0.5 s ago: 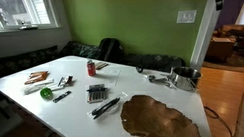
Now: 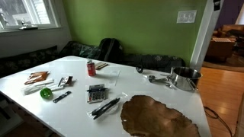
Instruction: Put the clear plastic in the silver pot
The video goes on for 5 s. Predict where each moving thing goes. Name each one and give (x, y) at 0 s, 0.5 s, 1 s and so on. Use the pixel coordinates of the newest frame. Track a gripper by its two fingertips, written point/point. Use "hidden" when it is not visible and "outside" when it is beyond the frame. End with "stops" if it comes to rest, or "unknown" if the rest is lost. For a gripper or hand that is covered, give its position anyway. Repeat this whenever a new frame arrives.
gripper: (217, 8)/(218, 10) (176, 16)/(180, 18) (148, 25)/(152, 28) (131, 18)/(134, 23) (113, 43)/(113, 50) (112, 74)/(113, 80) (115, 75)/(115, 80) (117, 79)/(118, 85) (118, 83)/(120, 91) (116, 88)/(118, 97) (112, 92)/(114, 101)

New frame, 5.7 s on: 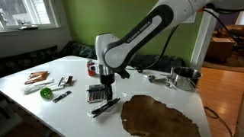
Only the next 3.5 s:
clear plastic packet with black cutlery: (106, 107) (106, 100) (121, 71) (132, 67) (157, 63) (184, 58) (188, 63) (192, 67)
gripper: (109, 100)/(110, 104) (107, 95)/(107, 95) (120, 68)/(120, 68) (127, 66)/(127, 66) (155, 63)/(154, 63) (195, 49)/(195, 49) (197, 53)/(197, 53) (191, 65)/(191, 65)

